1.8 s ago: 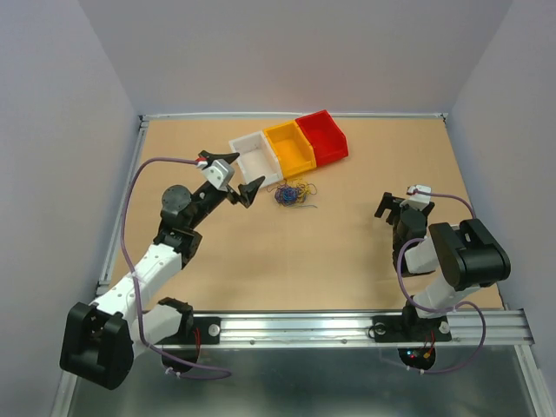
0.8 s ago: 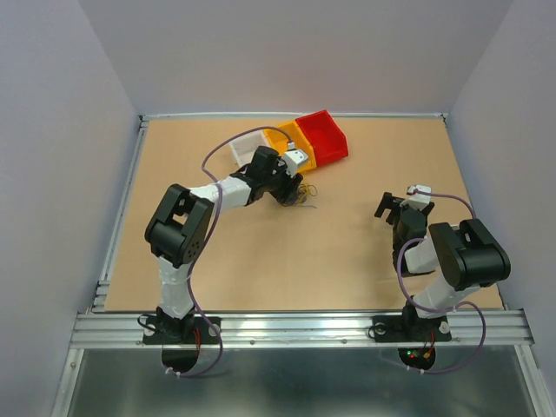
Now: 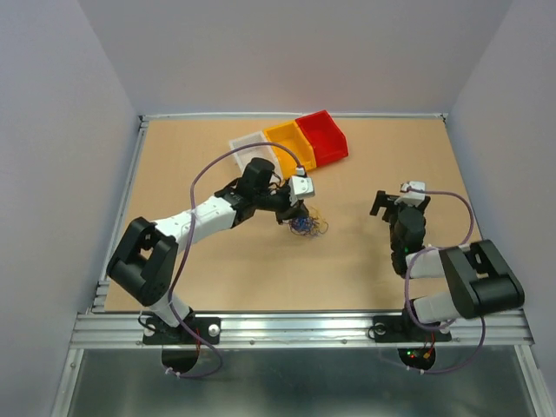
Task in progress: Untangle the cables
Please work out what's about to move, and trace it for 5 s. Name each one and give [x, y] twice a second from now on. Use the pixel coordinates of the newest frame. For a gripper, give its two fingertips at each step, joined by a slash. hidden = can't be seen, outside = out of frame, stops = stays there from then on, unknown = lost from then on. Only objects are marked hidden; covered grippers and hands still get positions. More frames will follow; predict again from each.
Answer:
tangled blue and dark cable bundle: [303, 224] [307, 228] [311, 229] [317, 222] [315, 222] [322, 201] [296, 198] [285, 208] [302, 227] [302, 231] [301, 235]
thin purple cable: [307, 225] [308, 229] [312, 231] [316, 223] [315, 223] [319, 199] [295, 195] [286, 206] [303, 223] [303, 227] [303, 231]
thin yellow cable: [313, 222] [316, 227] [316, 231] [318, 226] [316, 225] [324, 215] [297, 208] [286, 216] [305, 239] [303, 242] [300, 245]
thin yellow cable: [314, 222] [318, 227] [317, 233] [318, 228] [317, 228] [327, 222] [299, 214] [288, 225] [306, 255] [297, 257] [292, 260]
robot's left gripper: [308, 213]/[308, 213] [315, 217]/[315, 217] [331, 210]/[331, 210] [326, 203]/[326, 203] [326, 206]/[326, 206] [280, 179]/[280, 179] [255, 150]/[255, 150] [308, 188]/[308, 188] [312, 197]/[312, 197] [312, 198]/[312, 198] [317, 207]/[317, 207]
robot's right gripper: [377, 192]/[406, 195] [354, 181]/[373, 183] [330, 206]/[343, 201] [320, 213]/[330, 205] [313, 220]/[320, 217] [327, 198]/[327, 198] [363, 197]/[372, 205] [322, 205]/[340, 202] [316, 219]/[316, 218] [308, 219]/[321, 214] [300, 220]/[314, 214]

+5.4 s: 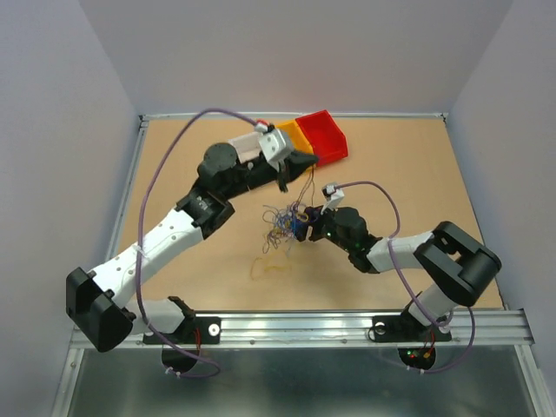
tangled blue and dark cable bundle: [285, 222] [252, 113] [298, 186] [282, 250] [287, 249] [288, 248] [298, 242] [309, 236] [310, 231] [278, 181] [253, 165]
thin purple cable: [290, 215] [249, 102] [297, 178] [286, 239] [292, 240] [298, 237] [309, 231] [318, 226] [318, 223] [326, 203] [347, 207]
thin yellow cable: [283, 233] [259, 122] [298, 199] [276, 262] [284, 256] [286, 255] [295, 249] [304, 243] [306, 241] [277, 196] [257, 182]
thin yellow cable: [270, 265] [284, 145] [302, 248] [274, 265] [282, 260] [285, 261] [292, 258] [298, 255] [301, 254] [277, 209] [266, 202]
robot's left gripper: [318, 156]/[318, 156] [238, 35]/[238, 35] [291, 140]/[291, 140] [300, 196]/[300, 196] [310, 205]/[310, 205] [309, 197]/[311, 204] [308, 185]/[317, 218] [320, 200]/[323, 224] [320, 208]/[320, 208] [273, 153]/[273, 153] [269, 149]/[269, 149]
robot's right gripper: [287, 222]/[302, 217] [296, 215]/[304, 214] [305, 208]/[321, 204] [296, 220]/[310, 212] [292, 226]/[303, 217] [295, 223]/[295, 223] [318, 203]/[318, 203] [319, 204]/[319, 204] [327, 199]/[327, 199] [360, 201]/[360, 201] [427, 200]/[427, 200]

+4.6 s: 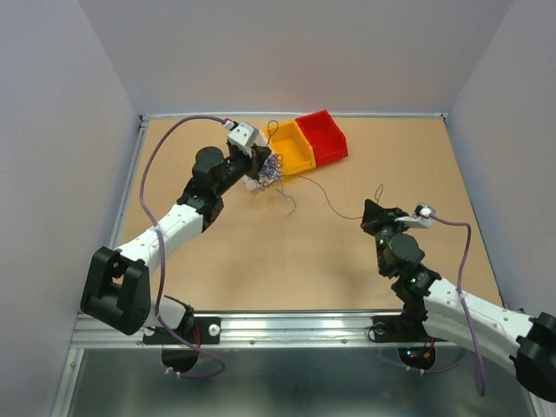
tangled blue and dark cable bundle: [270, 169] [249, 164] [228, 159] [237, 165] [278, 190] [289, 205] [291, 208] stops
thin purple cable: [328, 198] [351, 209] [375, 221] [418, 234] [363, 182] [347, 133] [342, 103] [335, 108] [329, 125] [327, 143] [330, 164]
thin yellow cable: [270, 186] [253, 181] [236, 175] [243, 179] [283, 204] [289, 220] [290, 222] stops
thin yellow cable: [270, 198] [265, 202] [259, 207] [238, 202] [280, 221] [297, 229] stops
yellow bin: [289, 149] [289, 149] [289, 149] [289, 149] [289, 149] [289, 149] [289, 149] [289, 149] [289, 149] [290, 153] [292, 161]
red bin: [322, 137] [322, 137] [322, 137] [322, 137] [322, 137] [322, 137] [322, 137] [322, 137] [322, 137] [325, 146] [329, 159]
robot's left gripper: [271, 150]/[271, 150] [265, 148]/[265, 148] [215, 133]/[215, 133] [234, 140]/[234, 140] [279, 172]/[279, 172] [291, 185]/[291, 185] [298, 189]/[298, 189] [300, 191]/[300, 191] stops
robot's right gripper: [369, 199]/[369, 199] [435, 204]/[435, 204] [454, 215]/[454, 215] [433, 206]/[433, 206] [379, 133]/[379, 133] [367, 53]/[367, 53] [343, 49]/[343, 49] [344, 63]/[344, 63] [330, 101]/[330, 101] [322, 143]/[322, 143] [340, 170]/[341, 170]

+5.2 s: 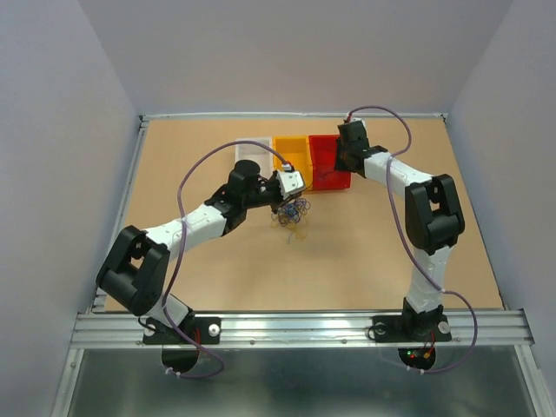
tangled blue and dark cable bundle: [293, 210] [293, 212] [294, 213] [294, 213] [294, 213] [298, 213] [297, 208] [290, 198] [266, 174] [216, 159] [182, 158]
thin purple cable: [330, 168] [334, 166] hidden hidden hidden [349, 163] stops
thin yellow cable: [292, 224] [293, 225] [293, 225] [293, 225] [293, 226] [297, 226] [294, 224] [288, 220] [287, 211] [341, 206] [369, 201]
thin yellow cable: [296, 233] [296, 233] [296, 233] [296, 233] [297, 233] [302, 235] [301, 236] [293, 232] [286, 219] [331, 215] [355, 218]
white bin: [255, 164] [259, 165] [260, 166] [265, 168] [274, 170] stops
yellow bin: [292, 163] [297, 163] [298, 165] [303, 166] [312, 166] stops
red bin: [330, 162] [334, 161] [336, 163] [340, 163] [349, 162] stops
robot's left gripper: [302, 194]/[302, 194] [302, 197]/[302, 197] [302, 198]/[302, 198] [303, 199]/[303, 199] [303, 199]/[303, 199] [304, 196]/[304, 196] [297, 187]/[297, 187] [290, 176]/[290, 176] [255, 153]/[255, 153] [183, 131]/[183, 131] [176, 141]/[176, 141]
robot's right gripper: [339, 165]/[344, 165] [330, 168]/[349, 169] [309, 173]/[329, 172] [321, 172]/[329, 171] [331, 172]/[352, 171] [313, 193]/[332, 187] [307, 208]/[321, 200] [289, 229]/[295, 223] [302, 210]/[302, 210] [383, 186]/[383, 186] [408, 192]/[408, 192]

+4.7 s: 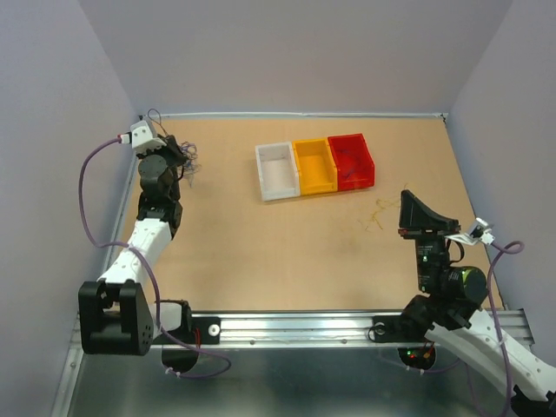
tangled blue and dark cable bundle: [185, 157] [180, 158] [183, 158] [213, 158] [221, 163] [209, 165] [223, 161] [214, 164] [216, 163] stops
thin yellow cable: [387, 206] [354, 196] [323, 183] [297, 157] [282, 123] [272, 101] [272, 135] [276, 159] [279, 168] stops
thin yellow cable: [373, 219] [339, 217] [310, 215] [303, 209] [295, 207] [291, 209] [290, 210] [286, 217] [282, 223] stops
robot's left gripper: [172, 135]/[172, 135] [179, 140]/[179, 140] [179, 134]/[179, 134] [194, 133]/[194, 133] [204, 135]/[204, 135] stops
robot's right gripper: [403, 189]/[403, 189] [387, 184]/[387, 184] [322, 152]/[322, 152] [292, 119]/[292, 119] [277, 84]/[277, 84] [275, 67]/[275, 67] [264, 113]/[264, 113] [273, 140]/[273, 140] [270, 170]/[270, 170] [274, 172]/[280, 171] [276, 177]/[302, 171]

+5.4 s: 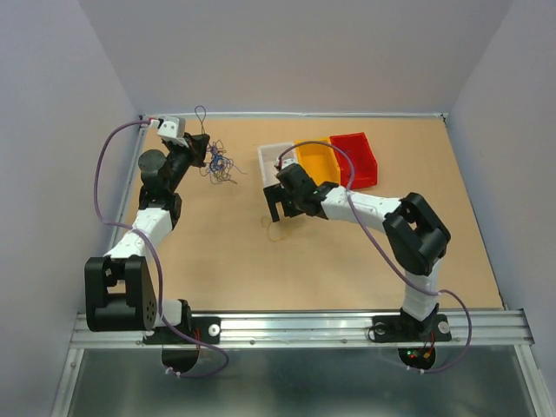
tangled blue and dark cable bundle: [219, 163] [213, 165] [217, 164] [221, 162] [218, 163] [219, 164] [262, 181] [294, 226] [290, 226] [285, 224] [276, 213]
thin yellow cable: [282, 223] [274, 225] [278, 202] [282, 178] hidden [284, 178] [281, 172] stops
robot's left gripper: [208, 135]/[208, 135] [209, 135]/[209, 135] [209, 135]/[209, 135] [209, 135]/[209, 135] [210, 134]/[210, 134] [214, 136]/[214, 136] [255, 152]/[255, 153] [295, 198]/[295, 199] [295, 205]/[295, 205] [294, 205]/[294, 205] [278, 180]/[278, 181]
robot's right gripper: [274, 213]/[298, 204] [282, 218]/[282, 218] [275, 187]/[275, 187] [283, 158]/[283, 158] [277, 177]/[284, 175] [275, 160]/[298, 154] [287, 217]/[309, 206] [299, 208]/[310, 201] [290, 214]/[303, 204] [287, 220]/[292, 215] [285, 224]/[285, 224]

